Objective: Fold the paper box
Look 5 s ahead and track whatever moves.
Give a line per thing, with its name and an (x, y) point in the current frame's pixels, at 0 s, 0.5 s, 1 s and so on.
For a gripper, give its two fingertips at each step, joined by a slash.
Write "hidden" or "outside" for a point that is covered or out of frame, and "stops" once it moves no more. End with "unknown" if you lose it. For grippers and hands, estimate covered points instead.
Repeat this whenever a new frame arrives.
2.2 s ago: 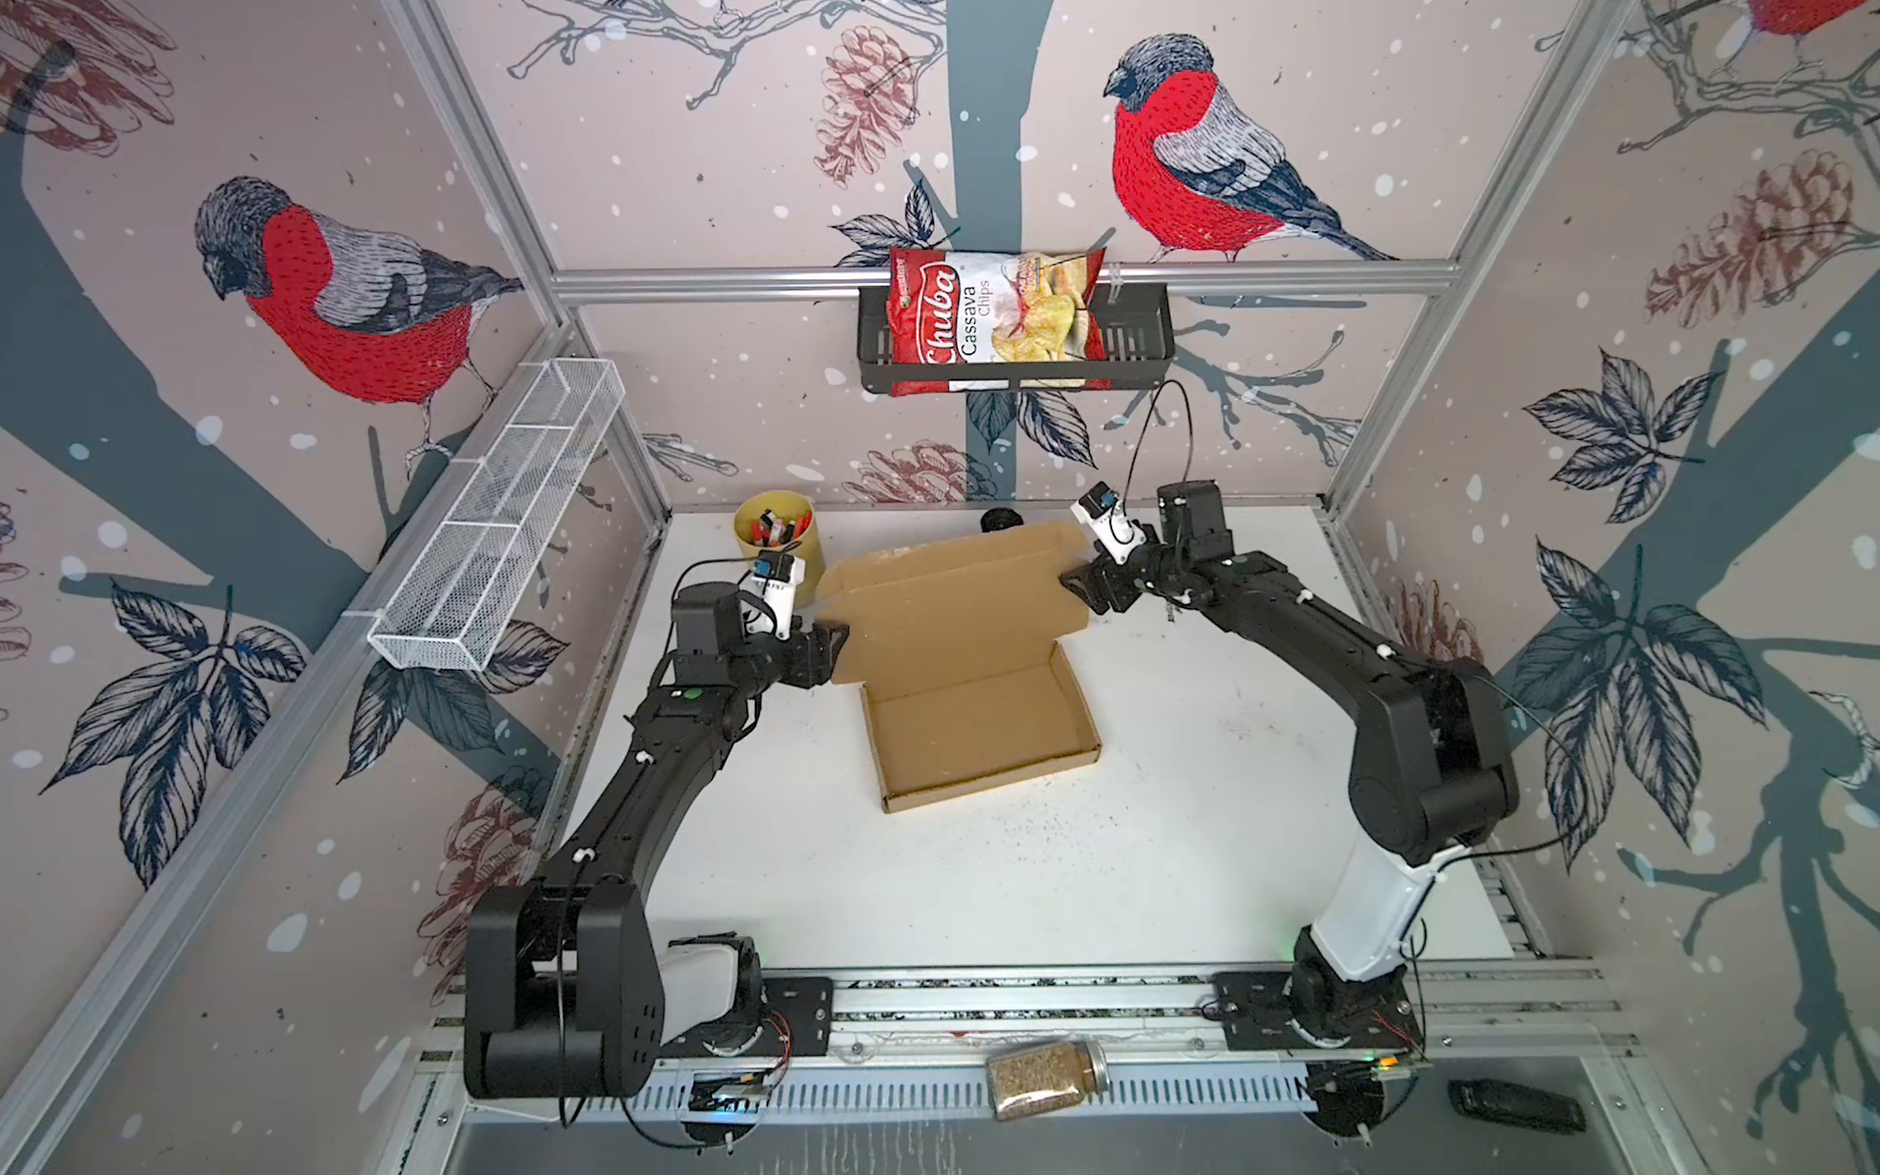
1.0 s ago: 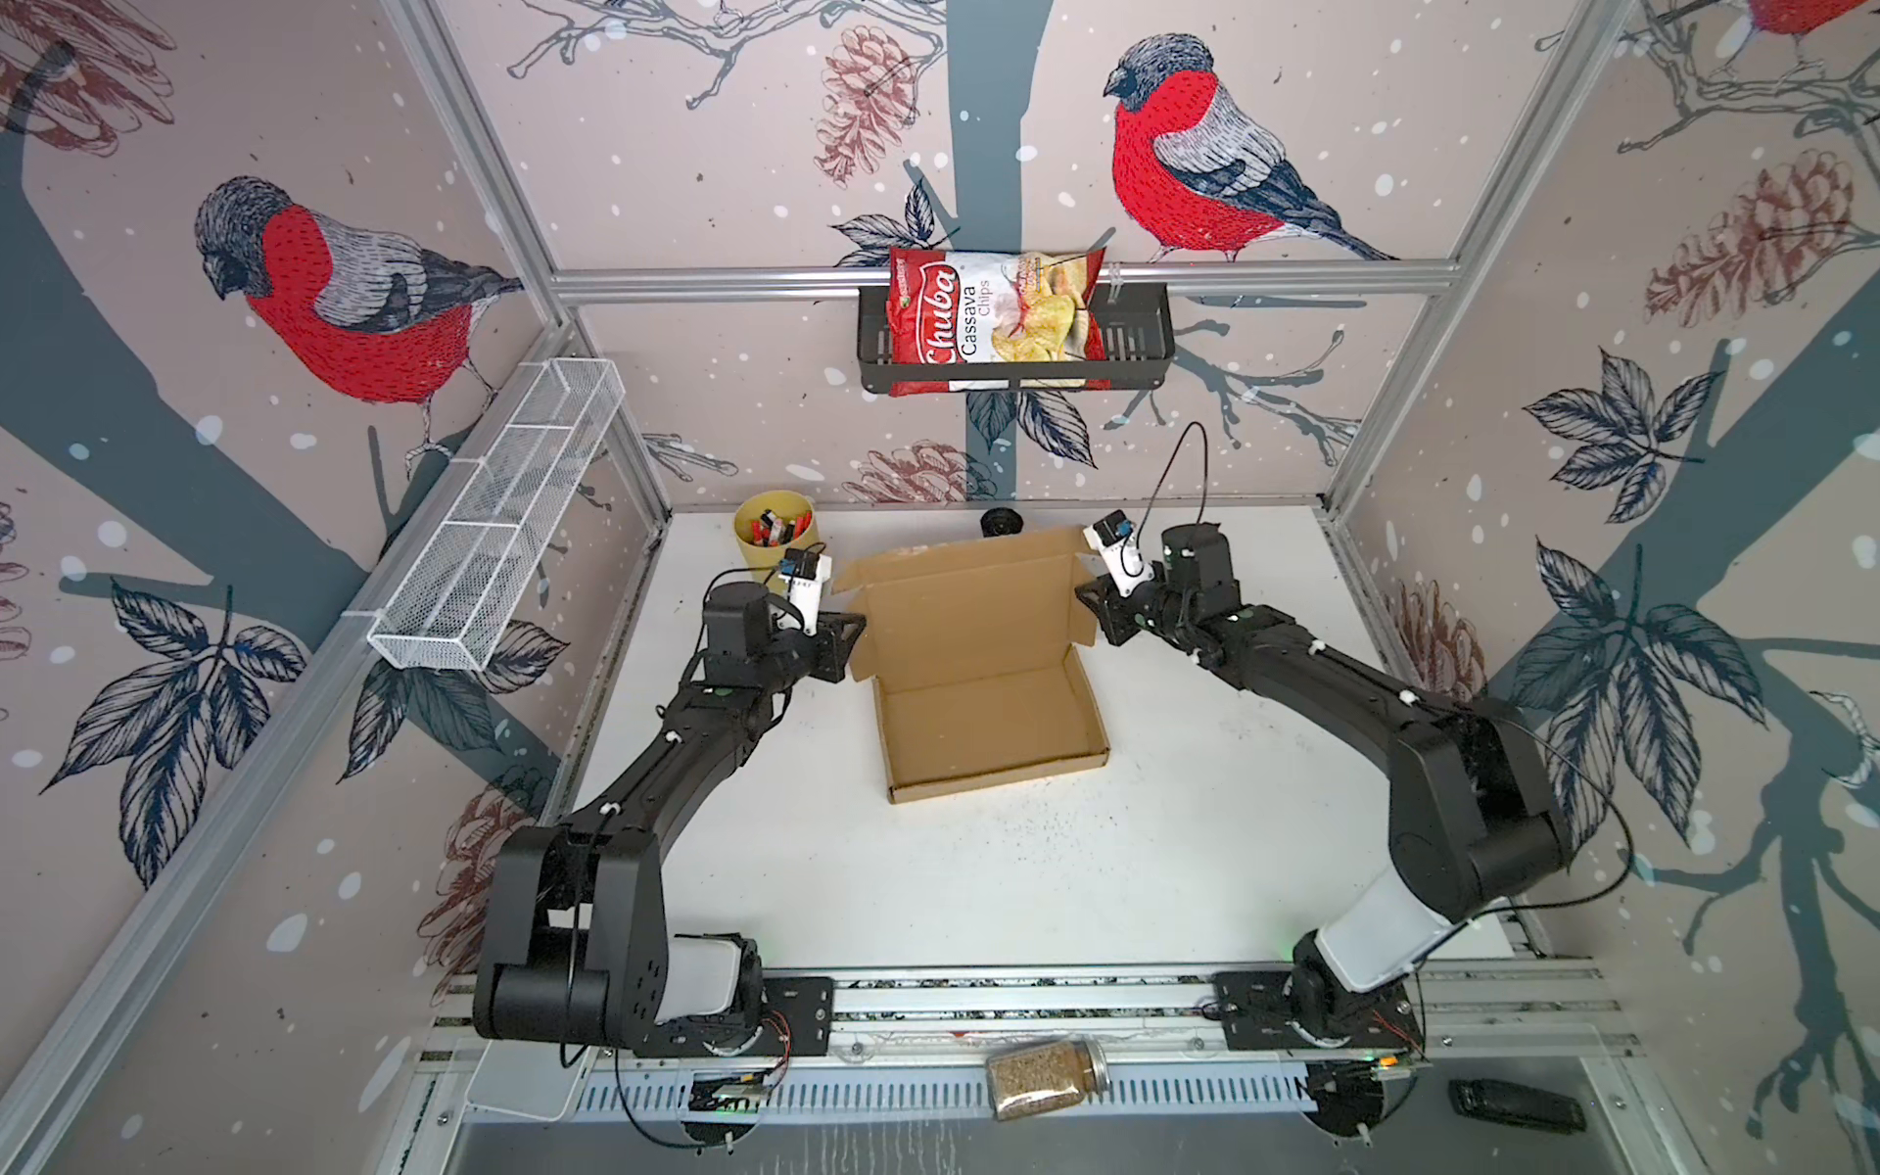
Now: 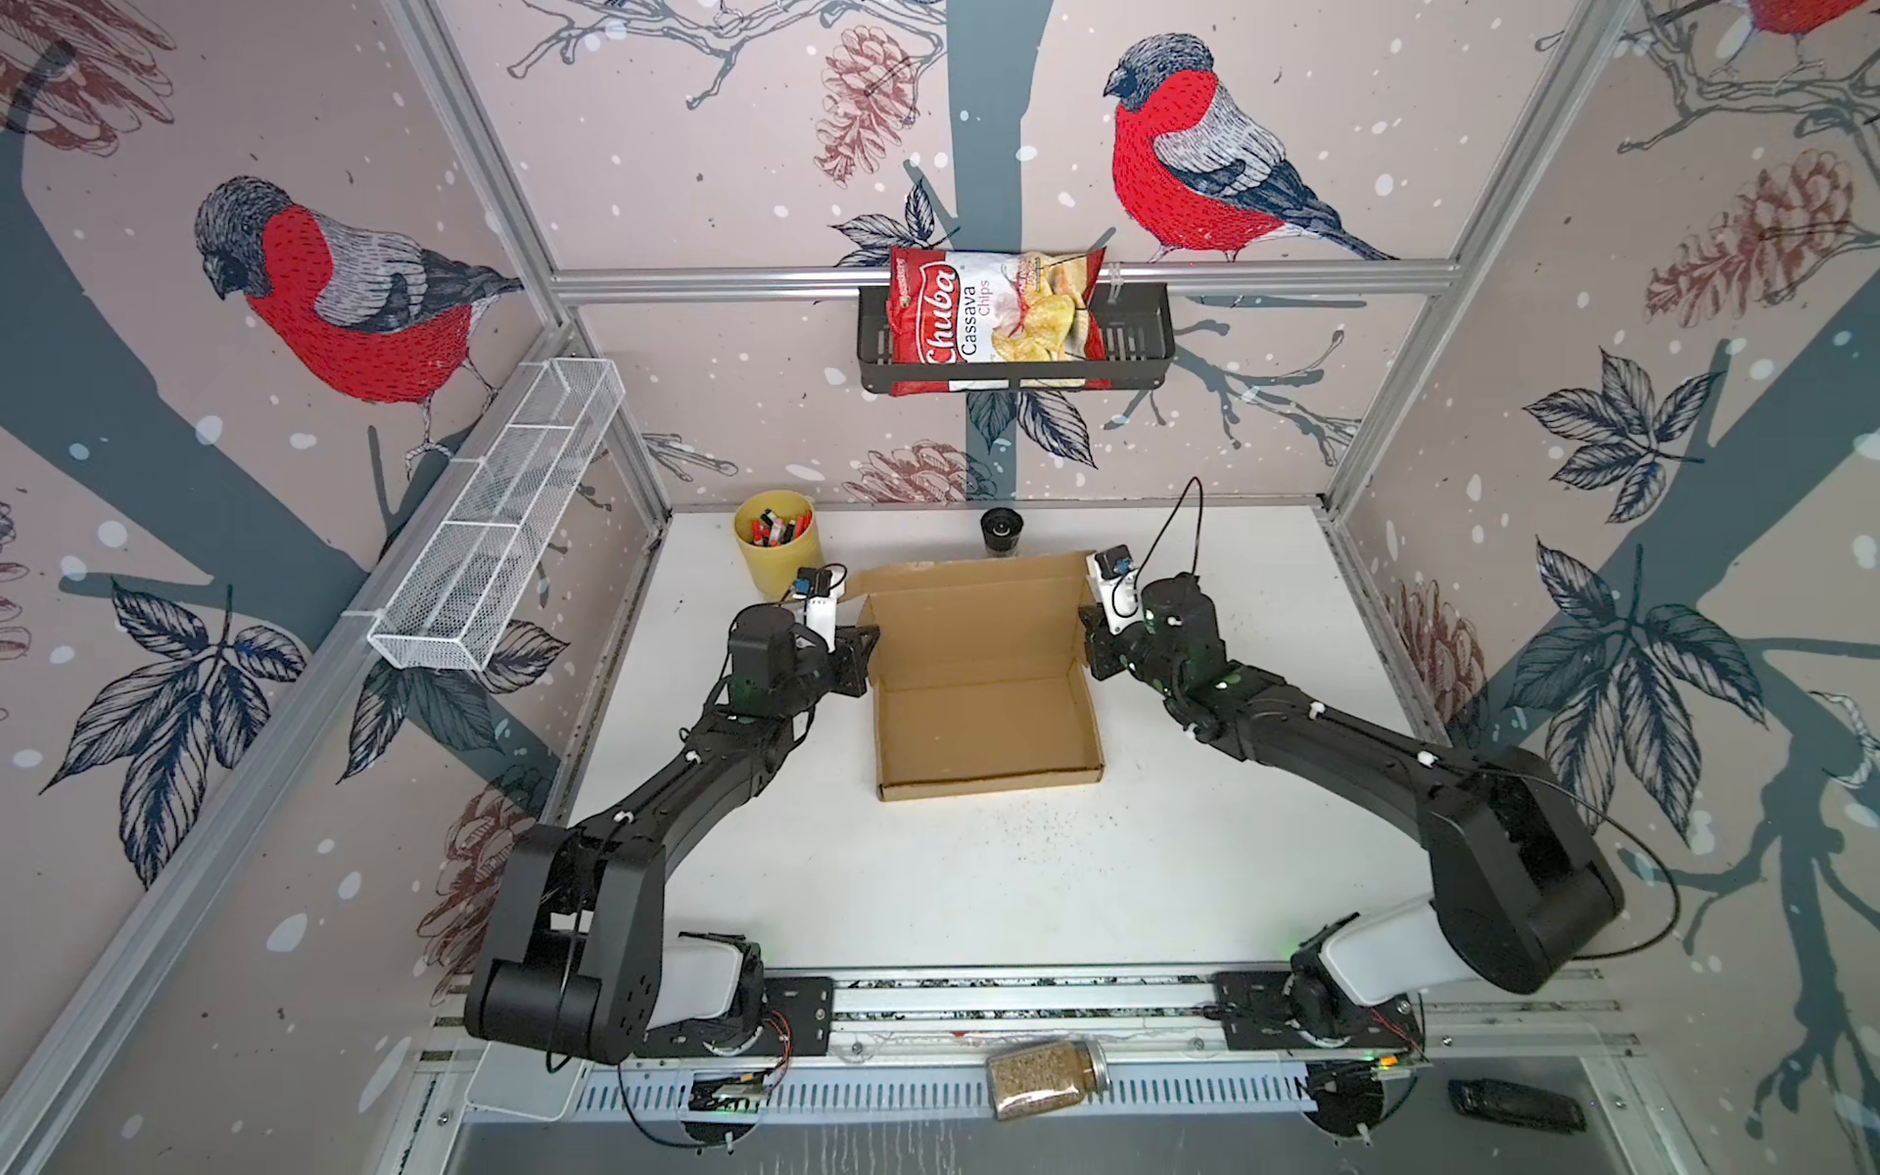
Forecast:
brown cardboard box: (984, 676) (987, 681) (984, 690) (984, 699) (990, 694) (995, 680) (1003, 685) (1009, 693) (1016, 702) (1016, 697) (1016, 658)
robot's left gripper: (871, 630)/(878, 631) (874, 636)/(881, 637) (875, 641)/(882, 642) (877, 648)/(883, 649) (883, 645)/(890, 646) (887, 632)/(894, 633) (898, 637)/(905, 639) (901, 656)/(908, 658) (906, 671)/(912, 672) stops
robot's right gripper: (1079, 612)/(1087, 609) (1081, 622)/(1090, 618) (1076, 637)/(1085, 633) (1080, 652)/(1089, 648) (1086, 650)/(1095, 647) (1091, 629)/(1100, 626) (1098, 636)/(1107, 633) (1101, 654)/(1115, 649) (1098, 665)/(1125, 657) (1097, 686)/(1149, 674) (1135, 666)/(1181, 668)

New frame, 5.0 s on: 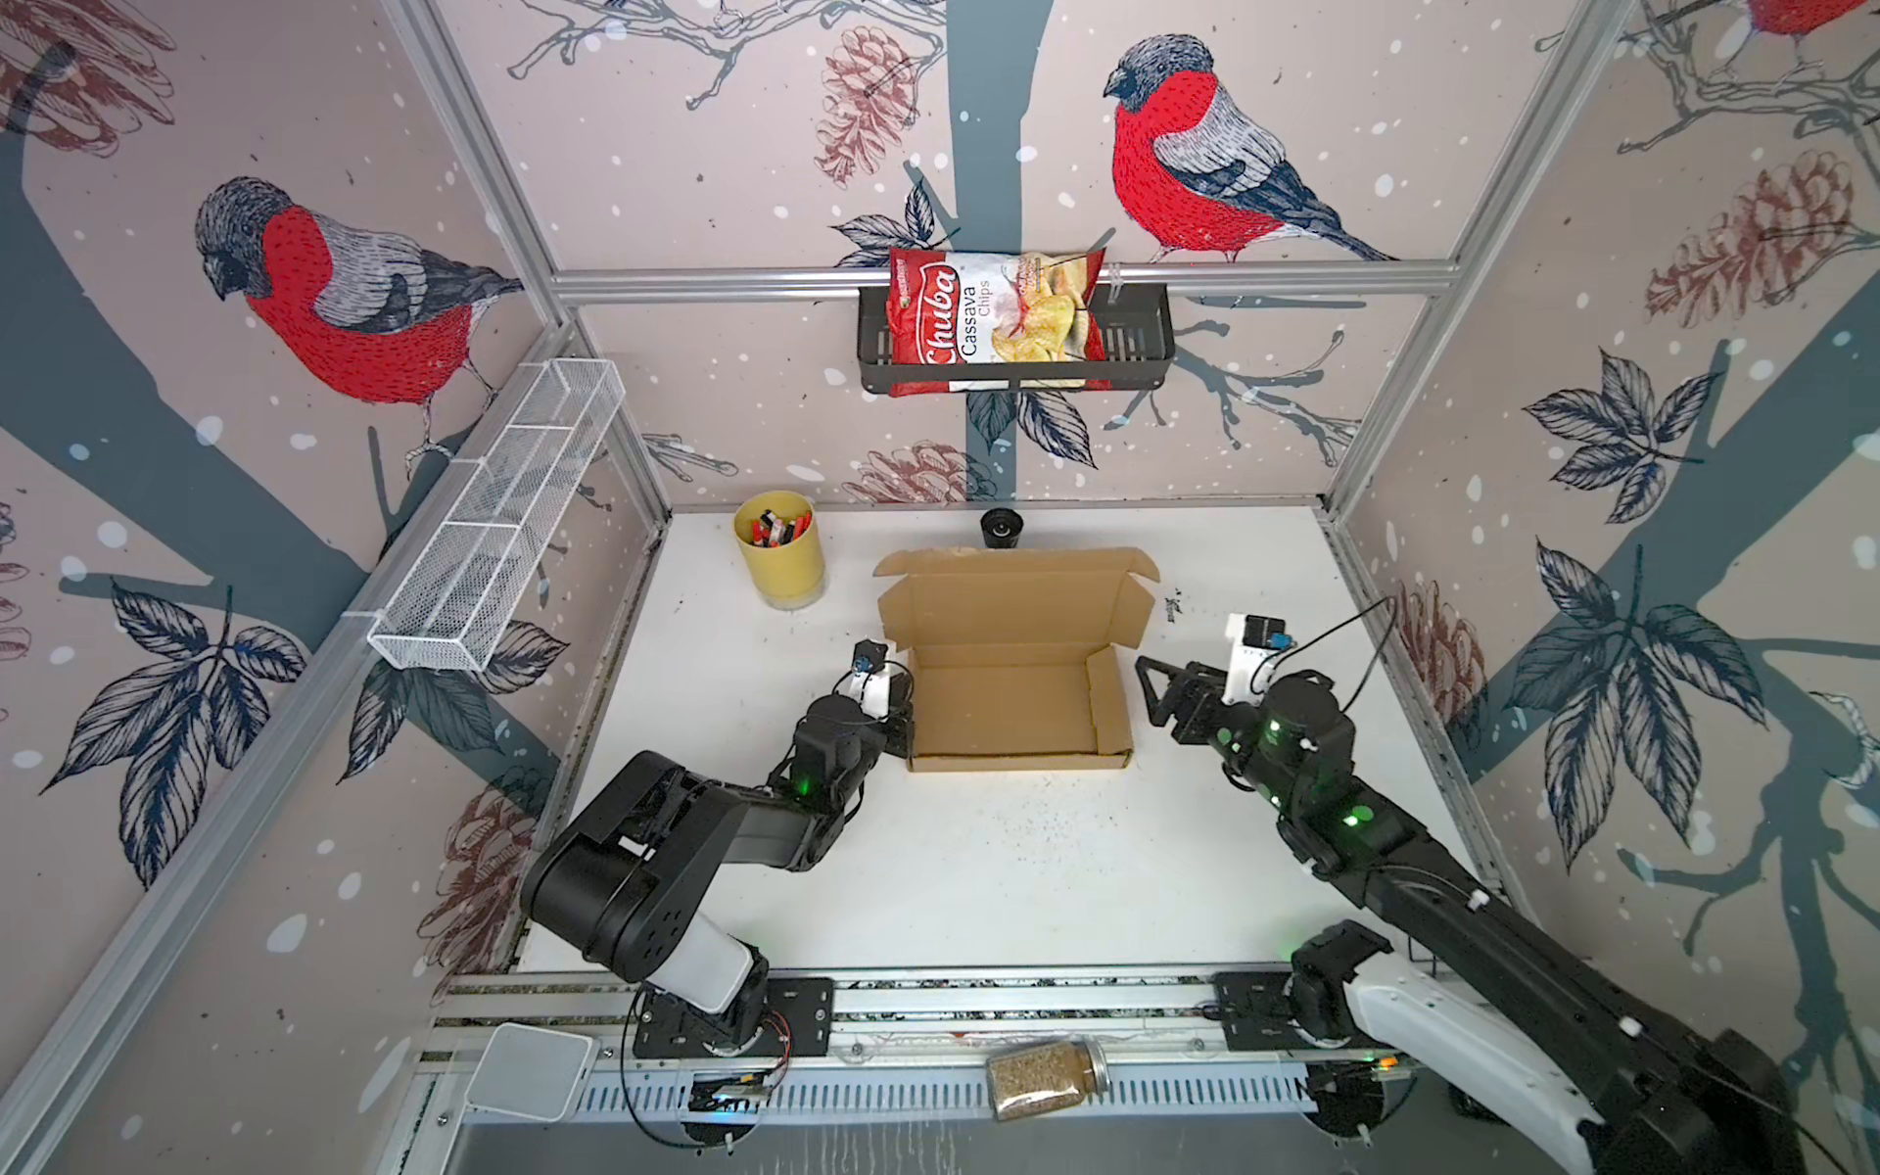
robot's left gripper: (904, 676)/(909, 677) (864, 637)/(895, 644) (848, 611)/(892, 620) (852, 636)/(893, 642) (886, 653)/(923, 661) (889, 653)/(927, 660) (859, 626)/(900, 633) (869, 587)/(910, 605) (888, 577)/(920, 598) (910, 576)/(924, 587) (926, 594)/(928, 595)
robot's right gripper: (1141, 661)/(1187, 666) (1149, 621)/(1204, 623) (1131, 617)/(1183, 610) (1116, 704)/(1160, 705) (1122, 709)/(1126, 709) (1118, 708)/(1138, 707) (1135, 671)/(1173, 671) (1143, 601)/(1181, 591) (1127, 599)/(1158, 584) (1127, 596)/(1143, 588) (1126, 614)/(1133, 610)

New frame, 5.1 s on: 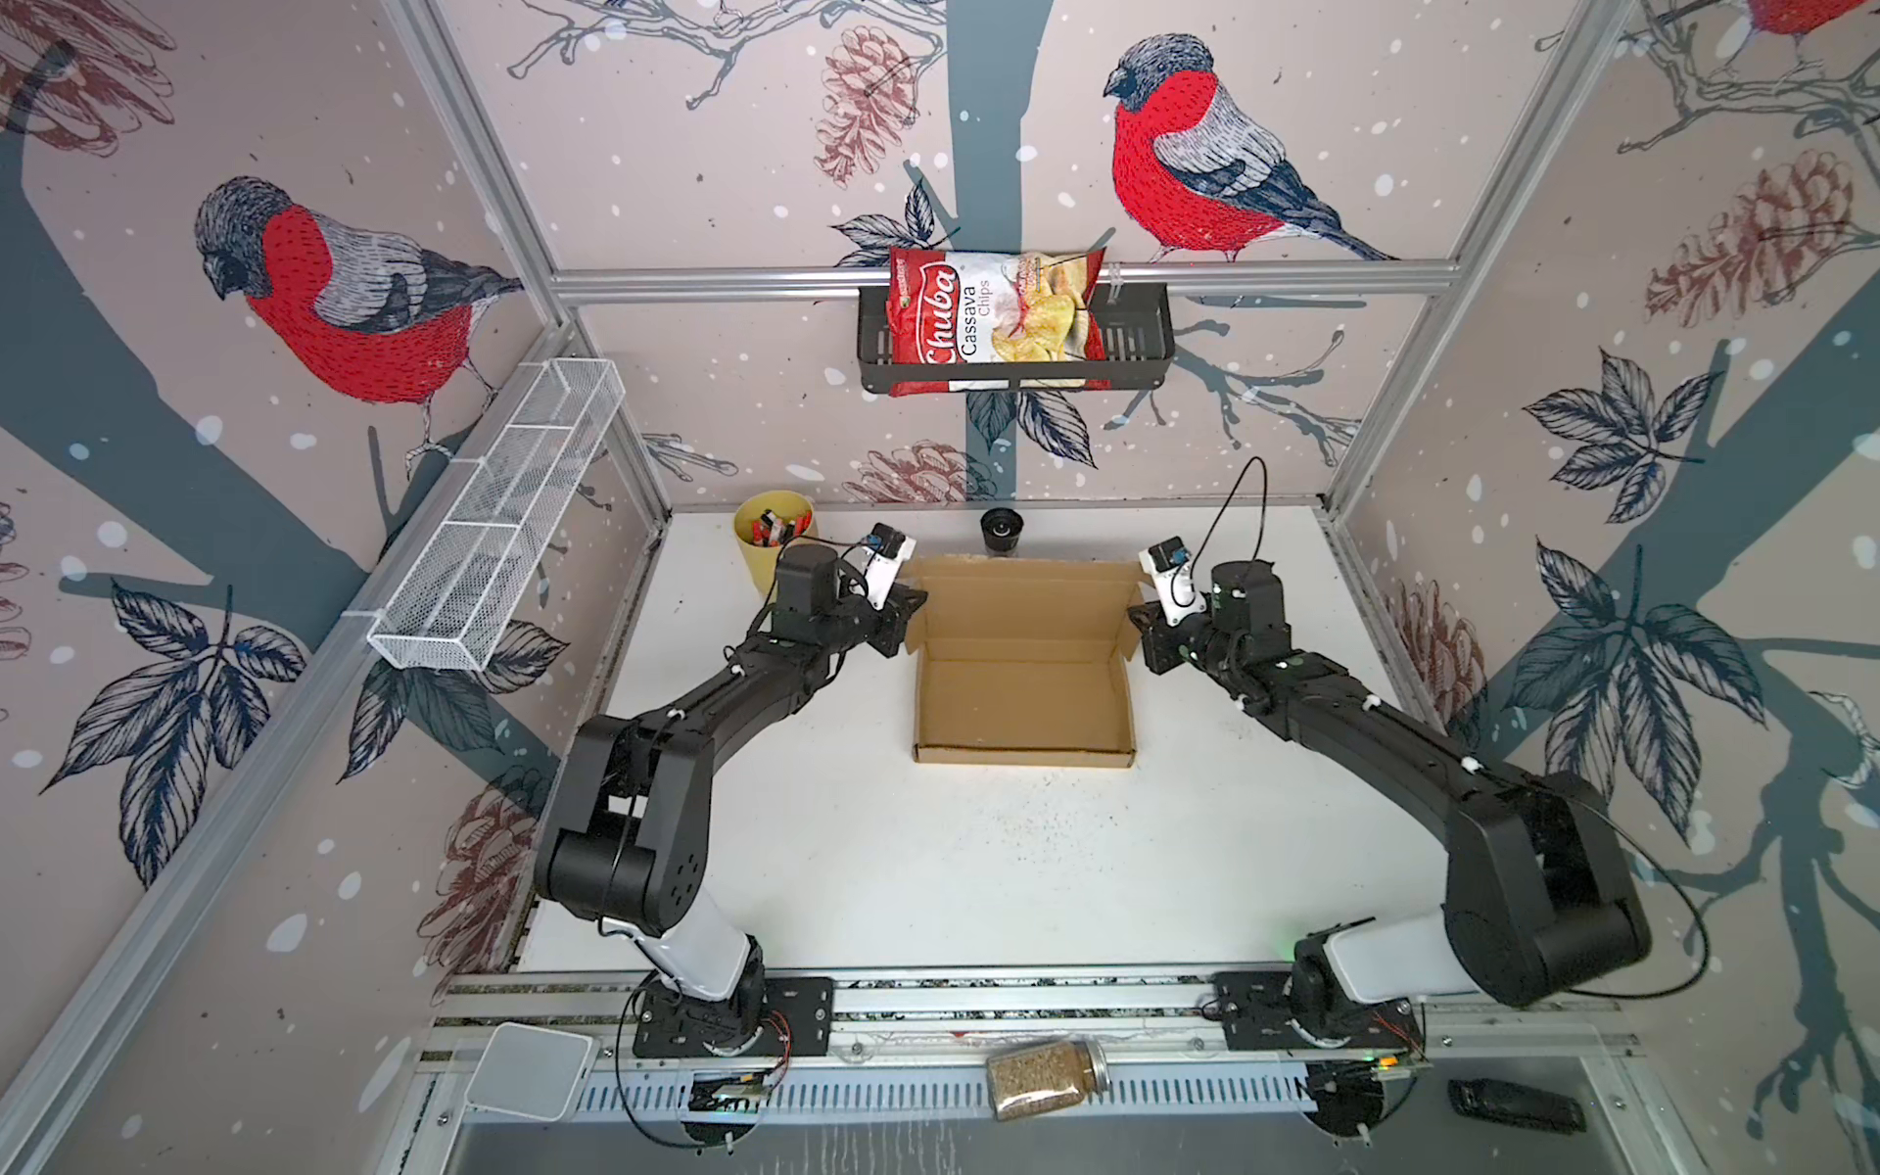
brown cardboard box: (1025, 658) (1019, 659) (1014, 661) (1014, 676) (1014, 686) (1011, 692) (1013, 696) (1014, 708) stops
robot's left gripper: (926, 595)/(926, 595) (917, 595)/(918, 595) (914, 592)/(915, 592) (912, 613)/(913, 613) (911, 619)/(912, 619) (911, 623)/(912, 624) (911, 626)/(912, 626) (909, 645)/(910, 645) (920, 652)/(921, 652) (917, 670)/(918, 670) (910, 682)/(911, 682)
robot's right gripper: (1127, 613)/(1132, 611) (1126, 618)/(1127, 618) (1123, 616)/(1125, 616) (1120, 631)/(1122, 630) (1117, 639)/(1119, 639) (1115, 651)/(1119, 651) (1111, 653)/(1115, 653) (1110, 680)/(1115, 680) (1114, 688)/(1117, 688) (1110, 699)/(1132, 695) (1098, 730)/(1135, 723)

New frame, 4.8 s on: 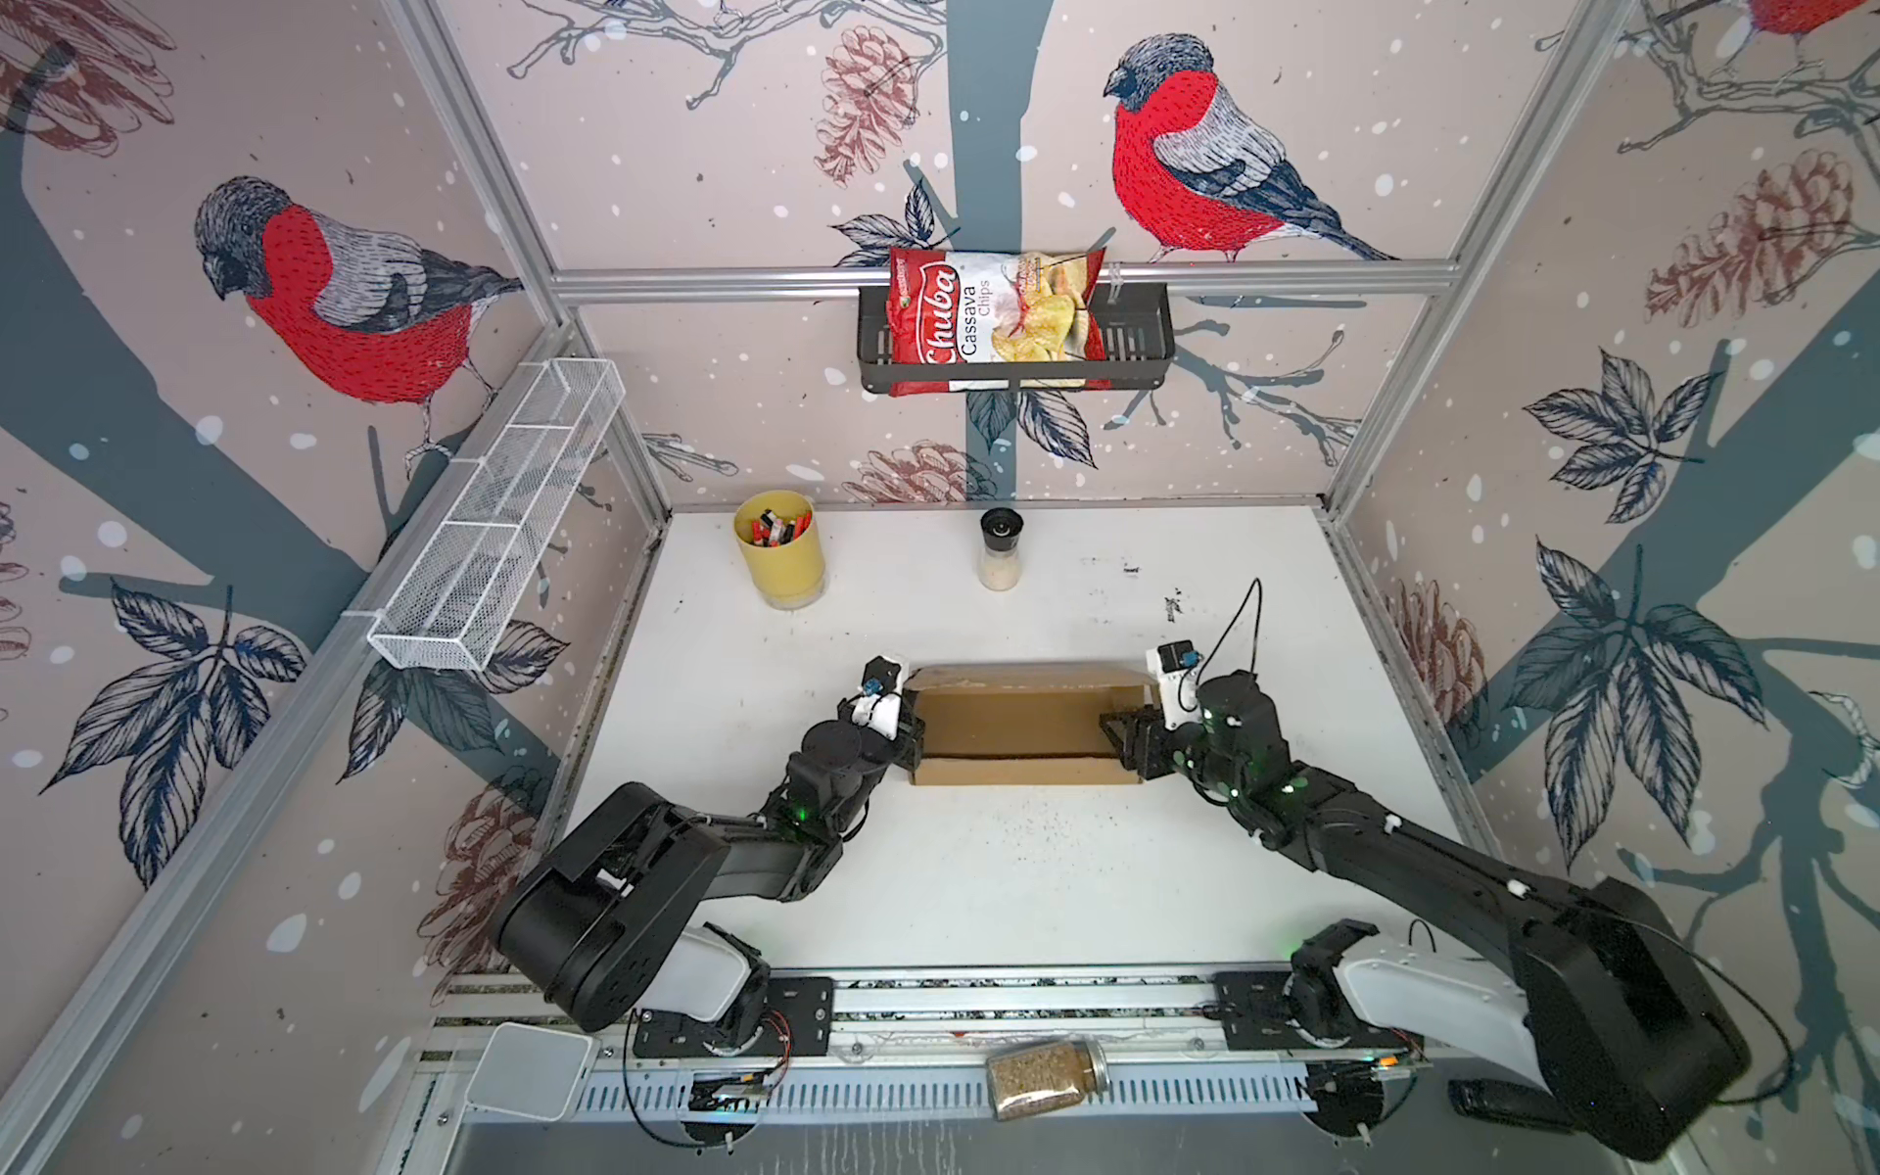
robot's left gripper: (918, 680)/(919, 680) (899, 678)/(900, 678) (896, 686)/(898, 687) (900, 712)/(908, 715) (893, 733)/(924, 747) (883, 744)/(914, 751) (940, 776)/(969, 793) (986, 729)/(1015, 751) (918, 660)/(957, 667) (905, 693)/(948, 687) (852, 702)/(902, 694)
robot's right gripper: (1101, 720)/(1136, 712) (1101, 746)/(1137, 743) (1128, 691)/(1162, 699) (1090, 681)/(1122, 694) (1083, 703)/(1115, 715) (1080, 701)/(1111, 713) (1075, 698)/(1105, 710) stops

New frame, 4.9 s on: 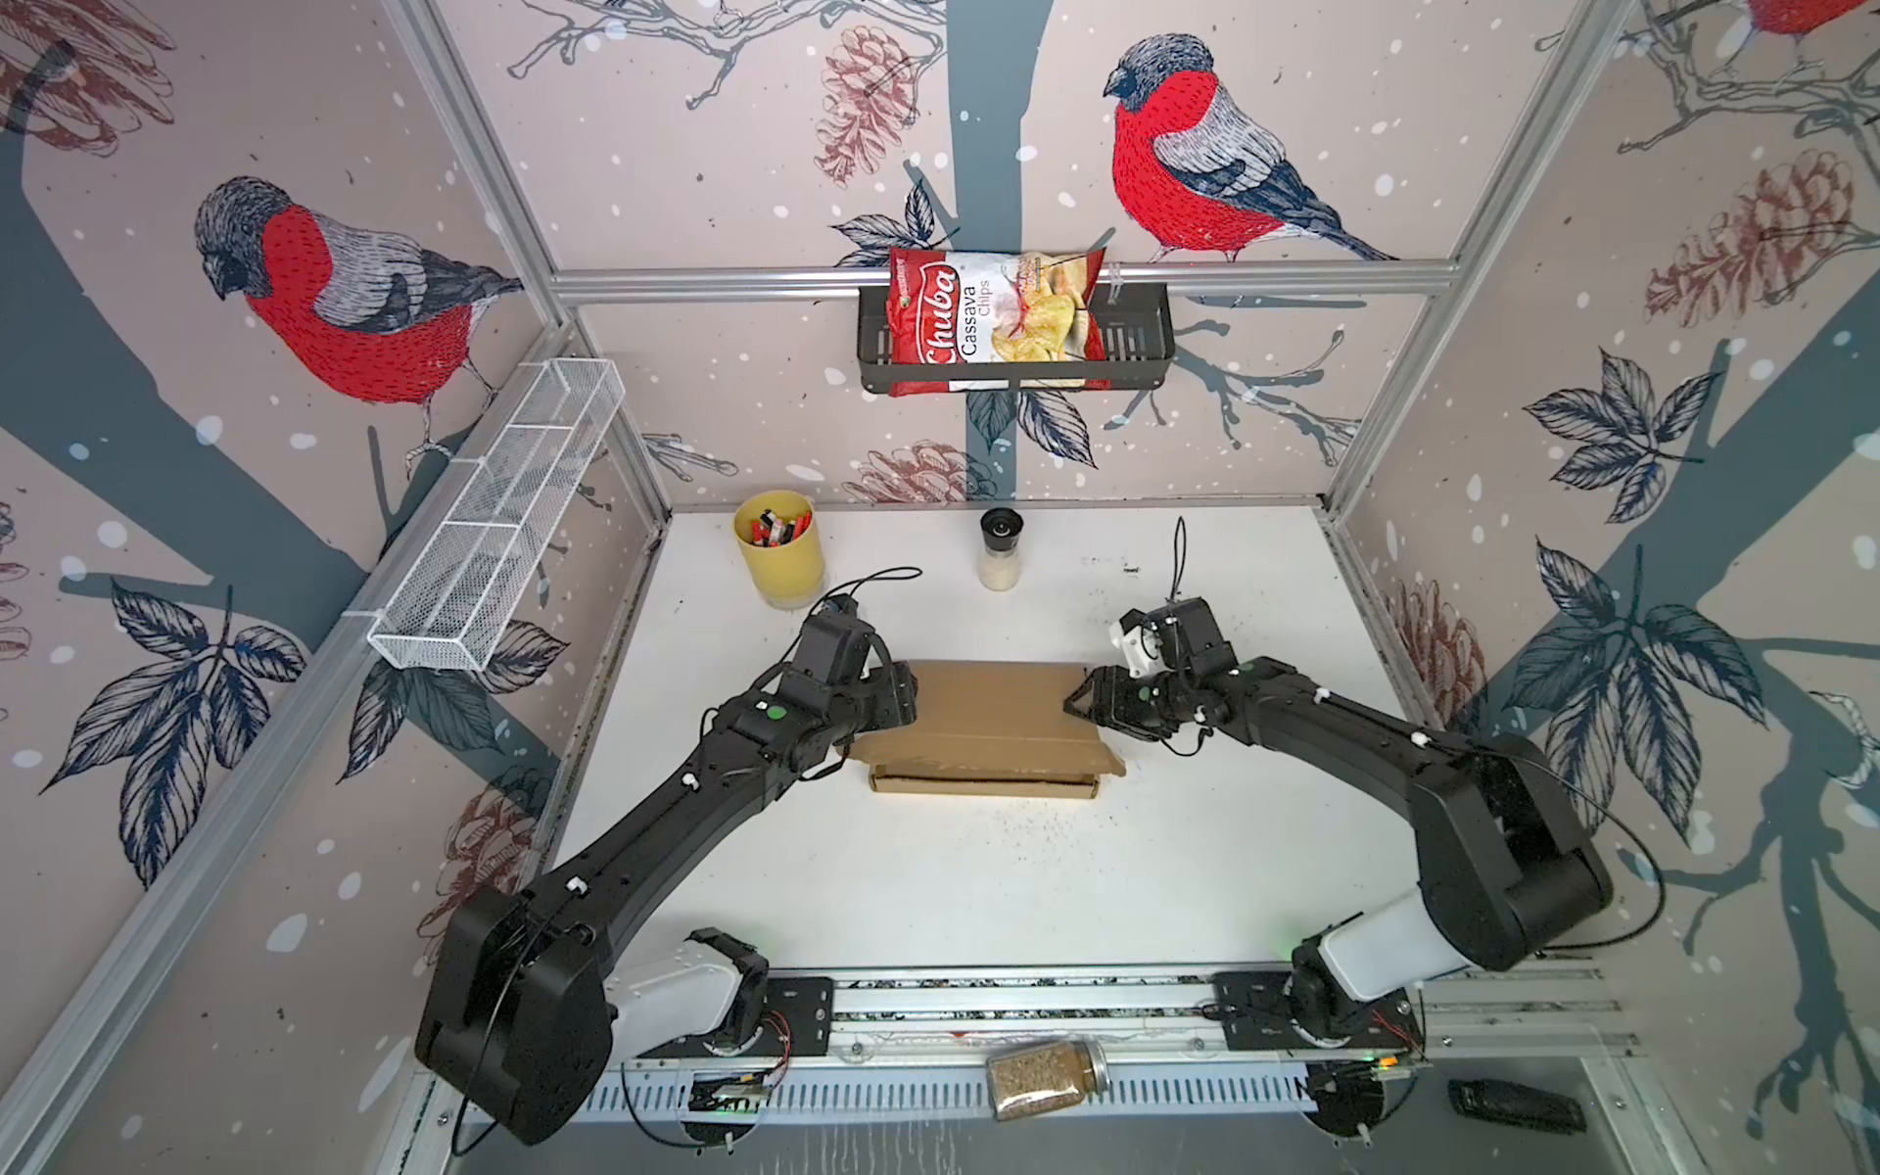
robot's left gripper: (862, 692)/(912, 684) (886, 722)/(921, 714) (890, 736)/(917, 730) (874, 713)/(912, 706) (860, 735)/(900, 726) (875, 737)/(901, 730) (869, 732)/(896, 724) (853, 704)/(896, 689) (873, 710)/(902, 698) (868, 713)/(883, 704) (867, 714)/(884, 704)
robot's right gripper: (1066, 706)/(1097, 717) (1065, 707)/(1096, 718) (1070, 714)/(1095, 722) (1068, 713)/(1095, 722) (1079, 738)/(1113, 747) (1078, 734)/(1103, 742) (1074, 733)/(1098, 741) (1093, 697)/(1121, 713) (1096, 707)/(1122, 725) (1074, 733)/(1104, 750) (1043, 729)/(1065, 748)

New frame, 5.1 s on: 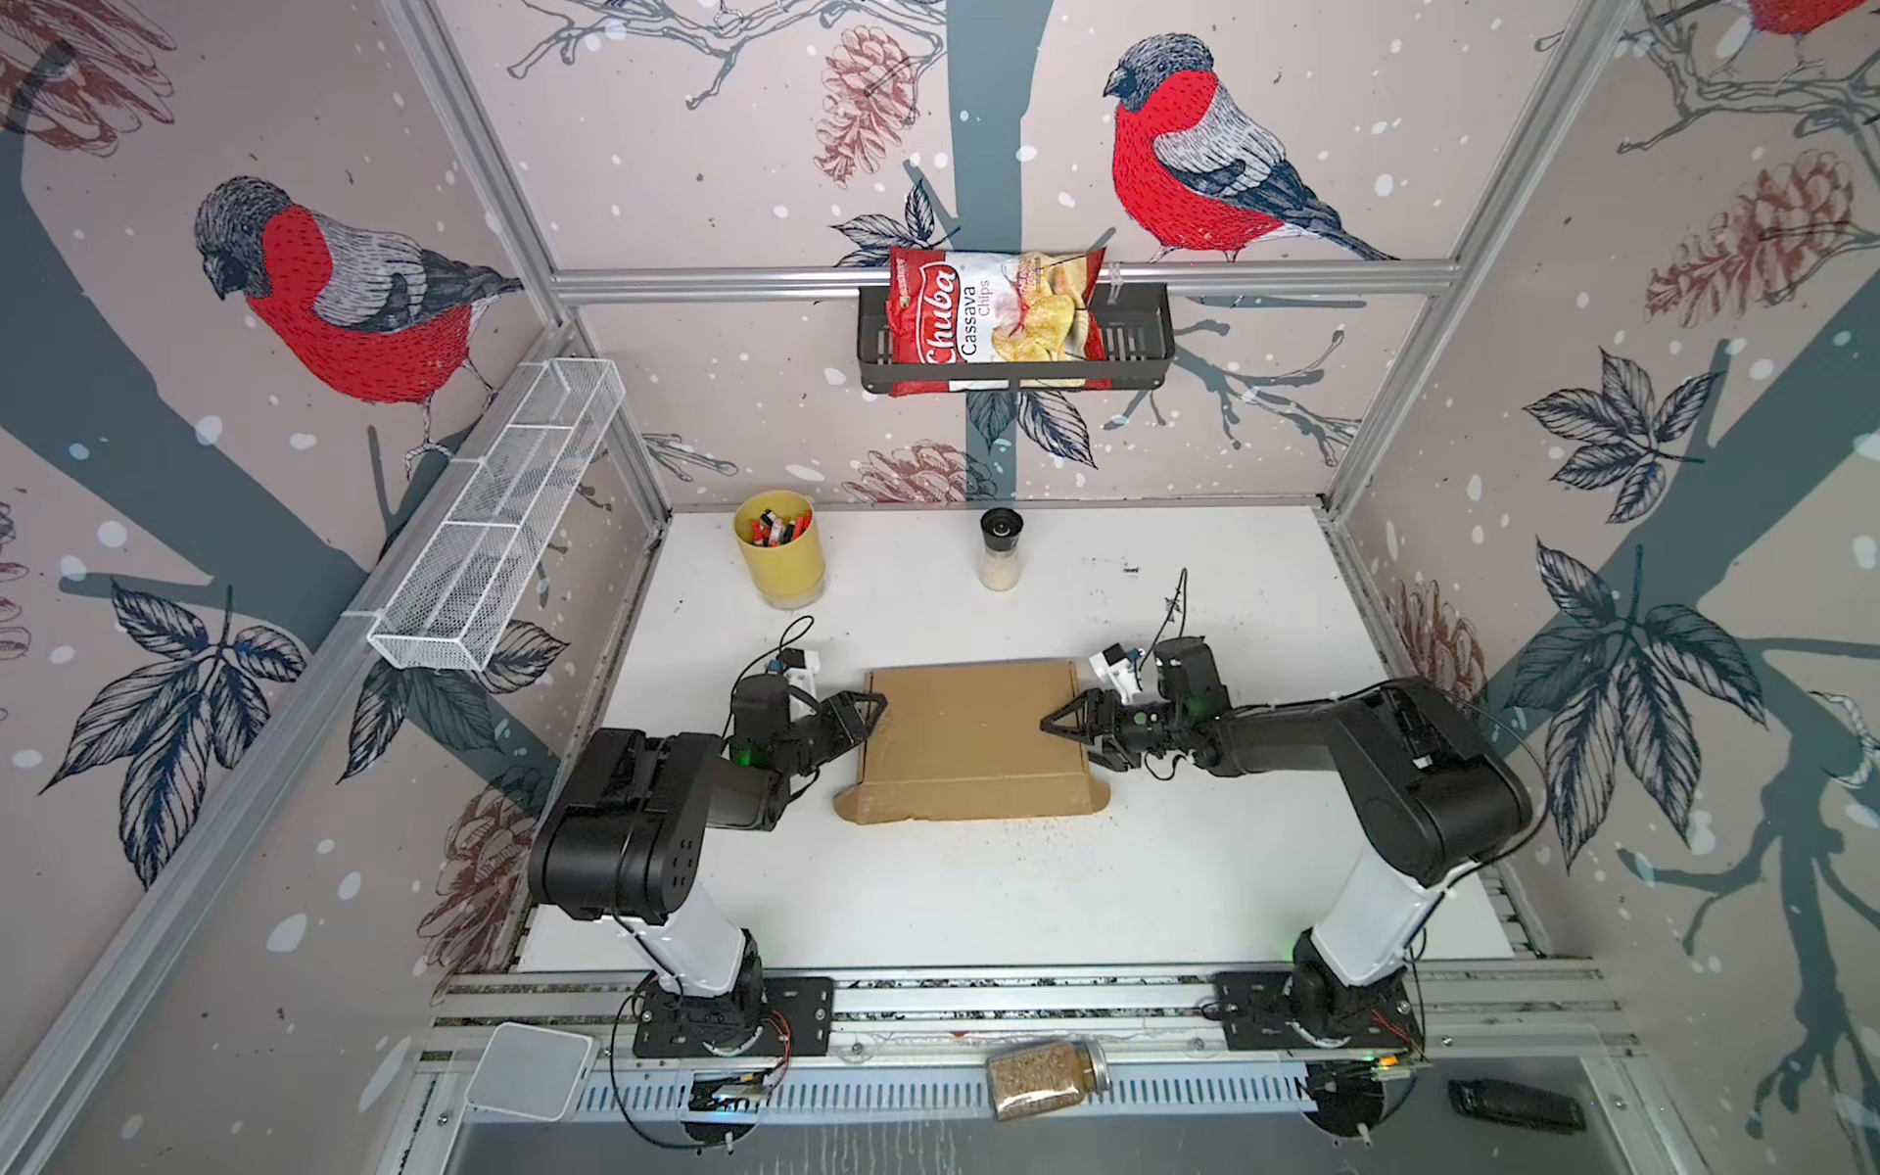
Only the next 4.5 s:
brown cardboard box: (972, 740) (962, 717) (967, 692) stops
robot's left gripper: (865, 714)/(884, 702) (813, 637)/(852, 622) (816, 592)/(874, 605) (937, 703)/(961, 775) (922, 665)/(935, 727) (926, 658)/(937, 722) (927, 664)/(932, 721) (932, 664)/(934, 703) (940, 682)/(942, 712) (947, 690)/(951, 719)
robot's right gripper: (1042, 725)/(1061, 745) (1043, 703)/(1051, 723) (1060, 686)/(1064, 710) (1063, 673)/(1065, 699) (1067, 680)/(1069, 706) (1072, 677)/(1074, 703) (1073, 677)/(1074, 704) (1071, 672)/(1072, 699) (1073, 667)/(1075, 703) (1106, 649)/(1110, 690)

